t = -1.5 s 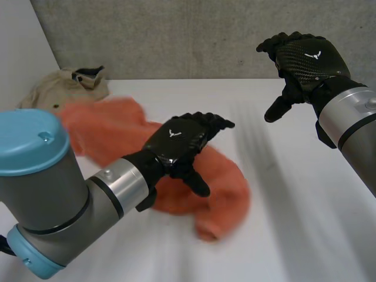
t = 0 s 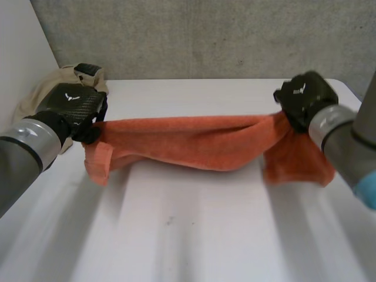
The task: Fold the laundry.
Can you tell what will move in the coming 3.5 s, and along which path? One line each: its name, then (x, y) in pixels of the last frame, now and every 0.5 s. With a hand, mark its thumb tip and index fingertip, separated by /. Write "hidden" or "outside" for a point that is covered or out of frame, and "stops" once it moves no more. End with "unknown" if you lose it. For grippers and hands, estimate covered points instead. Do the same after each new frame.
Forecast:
orange towel: (207, 147) (206, 167) (206, 167) (197, 164) (195, 157) (223, 171) (233, 172) (233, 172)
left robot hand: (94, 137)/(99, 124) (125, 167)/(130, 154) (122, 167)/(128, 153) (119, 167)/(125, 155) (115, 155)/(121, 143) (112, 154)/(119, 139) (124, 157)/(135, 131) (111, 173)/(128, 124)
right robot hand: (298, 129)/(286, 115) (293, 131)/(276, 92) (291, 177)/(279, 148) (280, 151)/(274, 132) (303, 123)/(297, 112) (350, 149)/(338, 139) (327, 159)/(316, 139) (334, 175)/(314, 128)

